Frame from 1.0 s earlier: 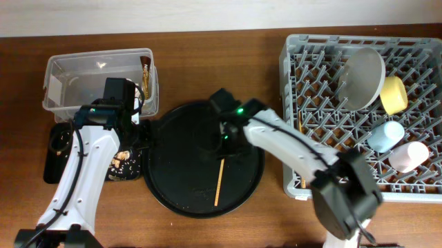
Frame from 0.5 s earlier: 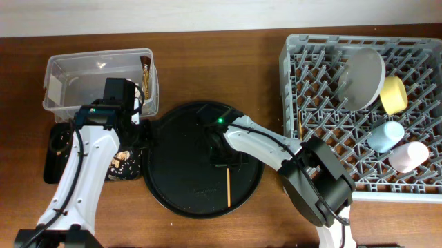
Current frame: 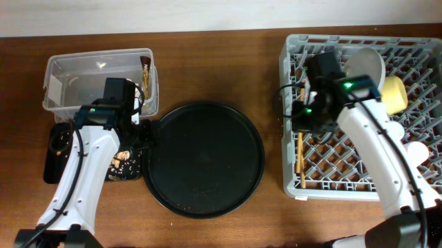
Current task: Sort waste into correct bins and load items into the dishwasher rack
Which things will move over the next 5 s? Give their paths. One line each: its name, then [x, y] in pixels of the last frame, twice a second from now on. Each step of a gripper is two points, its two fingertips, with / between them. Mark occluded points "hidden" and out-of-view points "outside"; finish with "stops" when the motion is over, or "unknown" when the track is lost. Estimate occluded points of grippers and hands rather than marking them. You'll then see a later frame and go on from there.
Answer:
robot's left gripper: [125, 147]/[159, 140] [125, 147]/[159, 140] [125, 147]/[159, 139] [139, 161]/[174, 158] [123, 167]/[162, 165] [122, 167]/[161, 165] [122, 167]/[161, 166] [122, 167]/[161, 166] [122, 167]/[161, 166] [122, 167]/[161, 166] [112, 165]/[148, 158]
robot's right gripper: [302, 127]/[302, 127] [299, 132]/[305, 132] [325, 117]/[334, 119] [315, 154]/[341, 155] [316, 167]/[352, 169] [317, 167]/[354, 169] [311, 160]/[348, 155] [313, 149]/[349, 147] stops

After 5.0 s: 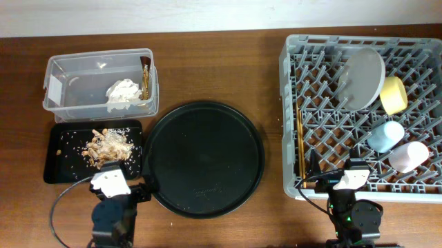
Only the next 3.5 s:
robot's left gripper: [112, 165]/[148, 158] [111, 161]/[146, 155] [116, 157]/[154, 157] [122, 156]/[160, 160] stops

